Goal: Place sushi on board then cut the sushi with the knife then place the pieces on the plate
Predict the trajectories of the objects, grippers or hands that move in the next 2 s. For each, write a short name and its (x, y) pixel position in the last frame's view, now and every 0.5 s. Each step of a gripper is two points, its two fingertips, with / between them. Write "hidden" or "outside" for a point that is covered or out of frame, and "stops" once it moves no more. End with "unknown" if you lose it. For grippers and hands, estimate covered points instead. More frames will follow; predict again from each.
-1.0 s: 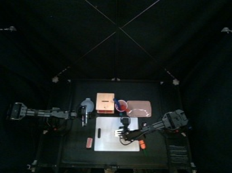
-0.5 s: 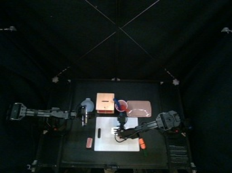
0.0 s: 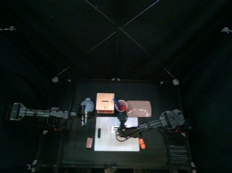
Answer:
white slotted spatula: (120, 130) (121, 123) (121, 118) (120, 114) (122, 113)
right gripper: (120, 131)/(120, 129) (121, 124)/(120, 122) (121, 119)/(121, 118) (120, 115)/(121, 115) (120, 114)/(123, 114)

